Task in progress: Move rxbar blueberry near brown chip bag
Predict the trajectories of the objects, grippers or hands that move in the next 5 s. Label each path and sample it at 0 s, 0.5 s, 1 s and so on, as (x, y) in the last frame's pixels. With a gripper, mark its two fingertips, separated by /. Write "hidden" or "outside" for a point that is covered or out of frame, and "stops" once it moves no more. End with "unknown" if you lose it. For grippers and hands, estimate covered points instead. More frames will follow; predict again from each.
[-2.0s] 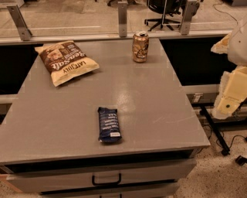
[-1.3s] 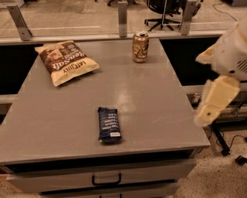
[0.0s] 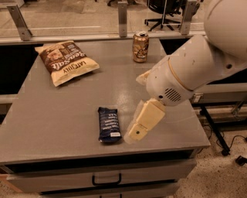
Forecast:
dark blue RXBAR blueberry bar: (109, 125) (109, 125) (109, 125) (109, 125) (109, 125) (110, 122) (113, 112) stops
robot gripper with yellow fingers: (128, 140)/(137, 80) (103, 142)/(116, 81) (80, 145)/(95, 84) (84, 149)/(99, 90) (95, 152)/(108, 94) (98, 138)/(107, 100) (100, 118)/(102, 109) (101, 115)/(102, 109) (102, 113)/(102, 108) (103, 109)/(104, 107) (102, 116)/(108, 99)

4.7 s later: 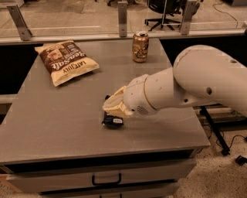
dark blue RXBAR blueberry bar: (113, 112) (113, 112) (113, 112) (113, 112) (113, 111) (113, 110) (116, 99) (118, 89) (114, 89) (98, 85) (89, 82)
robot gripper with yellow fingers: (104, 108)/(105, 106) (102, 120)/(110, 96) (100, 133)/(115, 86) (102, 136)/(118, 87) (103, 127)/(114, 93) (104, 120)/(112, 96) (107, 109)/(113, 88) (108, 98)/(114, 79) (105, 98)/(109, 79) (91, 94)/(93, 75) (83, 90)/(85, 73)

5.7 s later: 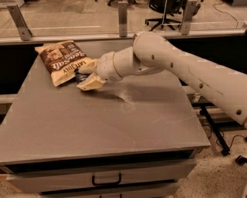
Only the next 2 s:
dark blue RXBAR blueberry bar: (83, 79) (84, 81) (85, 83) stops
robot gripper with yellow fingers: (78, 86)/(79, 71) (81, 91)/(84, 61) (83, 95)/(89, 50) (95, 94)/(104, 37) (125, 80)/(140, 17)

